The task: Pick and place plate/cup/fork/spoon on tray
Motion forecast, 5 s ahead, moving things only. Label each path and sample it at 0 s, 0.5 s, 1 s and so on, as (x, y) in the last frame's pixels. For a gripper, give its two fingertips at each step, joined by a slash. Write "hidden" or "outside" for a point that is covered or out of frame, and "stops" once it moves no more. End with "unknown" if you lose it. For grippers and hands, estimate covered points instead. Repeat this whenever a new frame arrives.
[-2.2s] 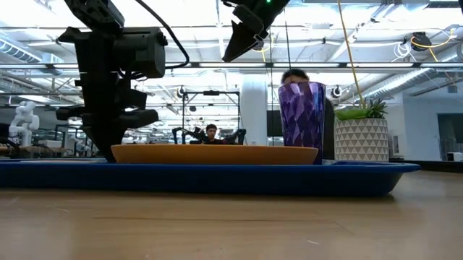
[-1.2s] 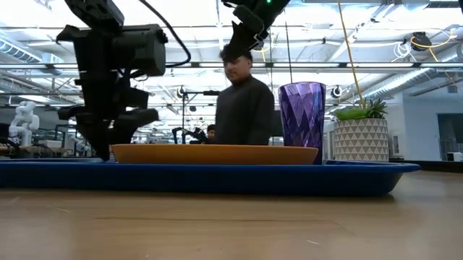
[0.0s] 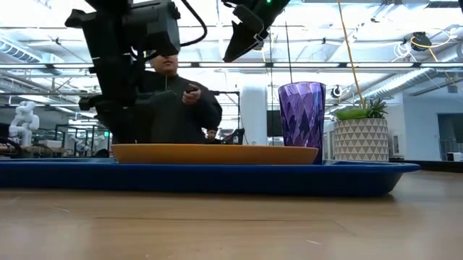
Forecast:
orange plate: (215, 155) (215, 155) (215, 155) (215, 155) (215, 155) (215, 155) (215, 155) (215, 155) (215, 155) (204, 153) (203, 155)
robot's left gripper: (133, 148)/(148, 150) (137, 152)/(152, 154) (132, 150)/(147, 154) (136, 152)/(150, 155) (137, 156)/(150, 160) (132, 154)/(145, 159) (132, 153)/(145, 158) (128, 152)/(141, 158) (141, 144)/(155, 148) (150, 145)/(162, 148) (160, 143)/(174, 144)

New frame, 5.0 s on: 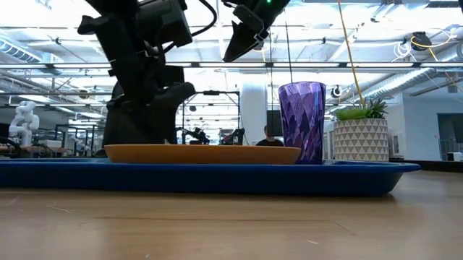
orange plate: (203, 155) (203, 155) (203, 155) (206, 155) (213, 155) (214, 155) (207, 155) (199, 155) stops
robot's left gripper: (160, 143)/(174, 144) (151, 147)/(164, 148) (142, 153)/(157, 153) (152, 153)/(168, 150) (153, 148)/(167, 148) (167, 143)/(181, 143) (167, 147)/(183, 144) (163, 147)/(179, 145) (173, 133)/(186, 133) (172, 119)/(183, 123) (178, 115)/(187, 121)
robot's right gripper: (224, 60)/(227, 61) (224, 60)/(227, 61) (224, 60)/(227, 61) (224, 60)/(227, 61) (224, 60)/(227, 61) (224, 60)/(227, 61) (224, 61)/(228, 61) (224, 60)/(227, 61) (224, 60)/(227, 61) (222, 60)/(226, 60) (208, 63)/(213, 62)

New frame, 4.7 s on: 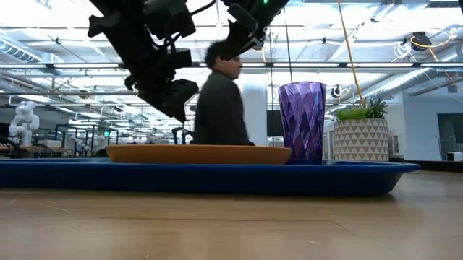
orange plate: (199, 155) (199, 155) (199, 155) (199, 155) (199, 155) (199, 155) (199, 155) (199, 155) (200, 155) (212, 155) (231, 155)
blue tray: (203, 178) (203, 178) (203, 178) (203, 178) (203, 178) (203, 178) (203, 178) (203, 178) (199, 177) (203, 176) (223, 176)
purple faceted cup: (302, 124) (302, 124) (302, 124) (302, 124) (302, 124) (302, 124) (302, 124) (302, 124) (299, 125) (302, 127) (315, 126)
robot's left gripper: (174, 116)/(185, 120) (185, 112)/(194, 117) (190, 107)/(199, 113) (188, 83)/(197, 85) (177, 68)/(184, 68) (166, 50)/(172, 49) (163, 53)/(170, 51) (163, 50)/(170, 48) stops
robot's right gripper: (220, 58)/(224, 59) (202, 57)/(207, 57) (204, 64)/(209, 63) (227, 64)/(229, 65) (236, 64)/(239, 71) (276, 91)/(274, 101) (400, 86)/(378, 113) (397, 172)/(375, 172) (399, 178)/(382, 170) (411, 176)/(397, 166) (453, 178)/(429, 167)

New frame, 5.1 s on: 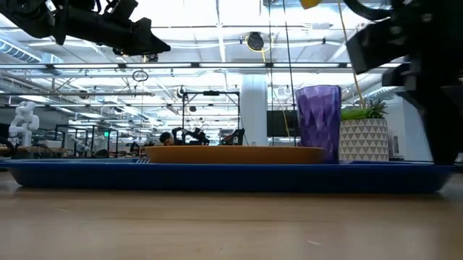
robot's right gripper: outside/(444, 167) outside/(449, 163) outside/(442, 163) outside/(440, 173) (455, 174)/(428, 165) (405, 133)/(381, 134) (415, 165)/(388, 157) (423, 167)/(403, 162) (434, 175)/(412, 169) (438, 176)/(415, 169) (436, 175)/(418, 170)

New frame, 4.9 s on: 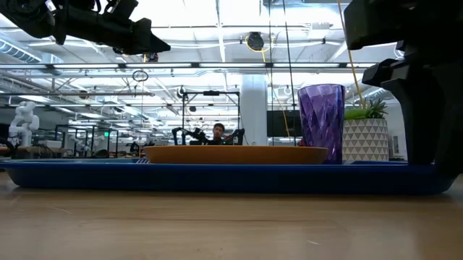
orange plate: (236, 155) (235, 155) (237, 155) (242, 155) (246, 155) (246, 155) (246, 155) (248, 155) (257, 155) (256, 155) (261, 155)
robot's right gripper: (437, 176)/(416, 169) (432, 174)/(422, 171) (442, 176)/(431, 173) outside/(454, 174) (438, 108)/(408, 108) (331, 126)/(313, 123) (322, 141)/(309, 137) (332, 164)/(320, 158) (360, 169)/(347, 163) (345, 163)/(335, 156) (351, 164)/(342, 157)

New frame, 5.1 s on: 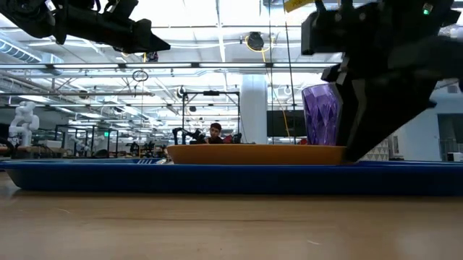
robot's left gripper: (163, 46)/(170, 46) (163, 46)/(170, 46) (155, 28)/(161, 25) (152, 20)/(153, 16) (145, 25)/(145, 21) (137, 25)/(137, 19) stops
robot's right gripper: (348, 159)/(340, 153) (321, 97)/(315, 98) (209, 73)/(210, 77) (148, 57)/(152, 60) (144, 97)/(147, 96) (158, 114)/(162, 113) (171, 150)/(174, 148) (165, 149)/(168, 147) (165, 150)/(167, 148) stops

